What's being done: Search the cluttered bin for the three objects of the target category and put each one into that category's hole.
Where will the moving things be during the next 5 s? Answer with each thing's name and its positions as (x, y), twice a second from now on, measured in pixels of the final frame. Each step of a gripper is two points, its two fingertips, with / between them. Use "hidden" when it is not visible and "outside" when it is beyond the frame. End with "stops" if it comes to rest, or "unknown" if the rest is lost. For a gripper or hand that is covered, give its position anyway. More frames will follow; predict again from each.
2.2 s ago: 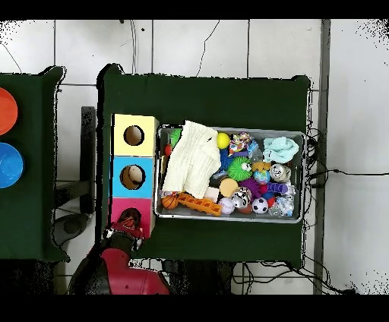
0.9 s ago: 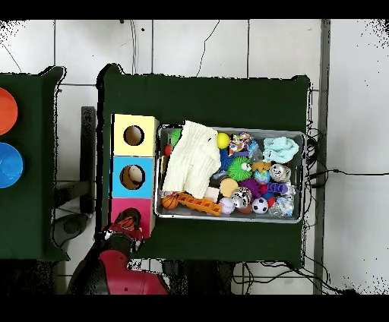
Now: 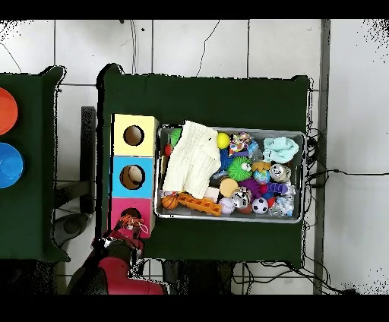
orange striped tiger plush: (129, 222) (129, 222) (129, 222) (129, 222) (129, 222) (129, 221) (131, 218) (132, 214) (133, 211) (134, 207) (137, 204)
gripper: (127, 222)/(139, 227) (127, 223)/(139, 228) (128, 225)/(140, 230) (133, 229)/(144, 233) (132, 229)/(144, 233) (132, 229)/(143, 233) (134, 226)/(145, 231) (134, 221)/(145, 227) (134, 214)/(145, 220) (133, 207)/(144, 213) (138, 201)/(149, 207)

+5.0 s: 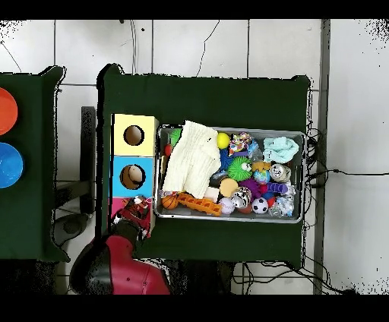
orange striped tiger plush: (137, 204) (138, 203) (139, 203) (139, 203) (139, 204) (138, 205) (138, 205) (132, 211) (129, 224) stops
gripper: (138, 201)/(149, 207) (139, 199)/(150, 204) (138, 199)/(150, 204) (138, 199)/(150, 204) (140, 200)/(148, 203) (143, 202)/(145, 202) (143, 202)/(145, 202) (137, 208)/(139, 209) (135, 221)/(137, 222) (137, 221)/(139, 222) (138, 221)/(140, 222)

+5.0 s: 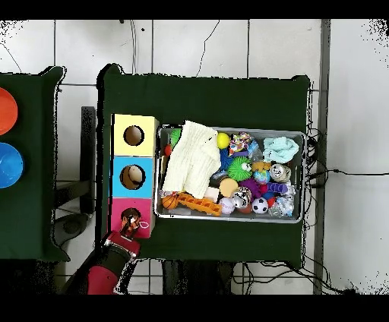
orange striped tiger plush: (131, 223) (133, 221) (134, 221) (134, 221) (134, 219) (134, 217) stops
gripper: (138, 221)/(140, 222) (140, 219)/(142, 220) (140, 219)/(142, 220) (140, 218)/(142, 219) (140, 217)/(142, 218) (140, 214)/(142, 215) (140, 212)/(142, 213) (135, 211)/(142, 212) stops

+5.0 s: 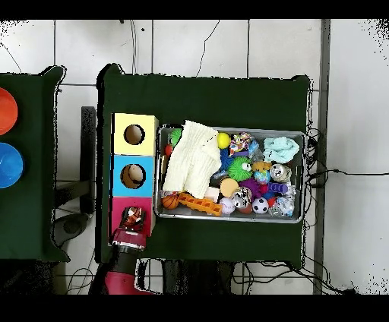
gripper: (132, 209)/(145, 211) (133, 209)/(145, 211) (133, 209)/(145, 211) (133, 209)/(145, 211) (133, 209)/(145, 211) (133, 208)/(145, 212) (133, 211)/(145, 215) (136, 217)/(147, 221) (137, 217)/(148, 222) (136, 218)/(147, 222) (132, 218)/(143, 223)

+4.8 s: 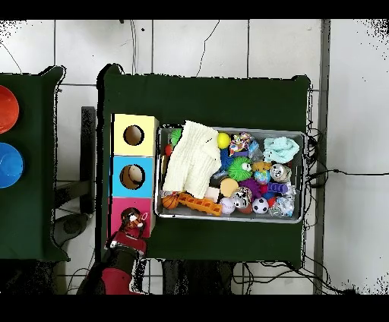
orange plastic bowl: (3, 109) (3, 108) (4, 105) (1, 92) (0, 92) hidden hidden hidden hidden hidden hidden
gripper: (133, 218)/(145, 222) (130, 219)/(142, 223) (128, 219)/(140, 223) (126, 219)/(138, 223) (125, 218)/(137, 223) (126, 219)/(134, 222) (129, 222)/(129, 222) (129, 222)/(129, 222) (134, 224)/(134, 224) (136, 220)/(136, 220) (136, 216)/(136, 216)

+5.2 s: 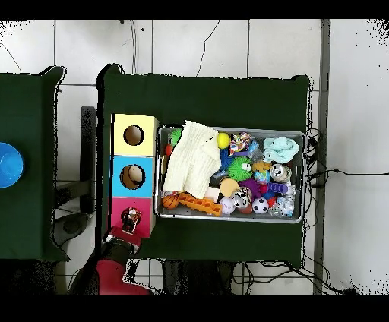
gripper: (136, 216)/(136, 216) (133, 217)/(133, 217) (134, 218)/(134, 218) (133, 215)/(133, 215) (135, 218)/(135, 218) (137, 217)/(137, 217) (143, 218)/(143, 218) (146, 219)/(146, 219) (149, 212)/(149, 212) (159, 202)/(159, 202) (169, 189)/(169, 189)

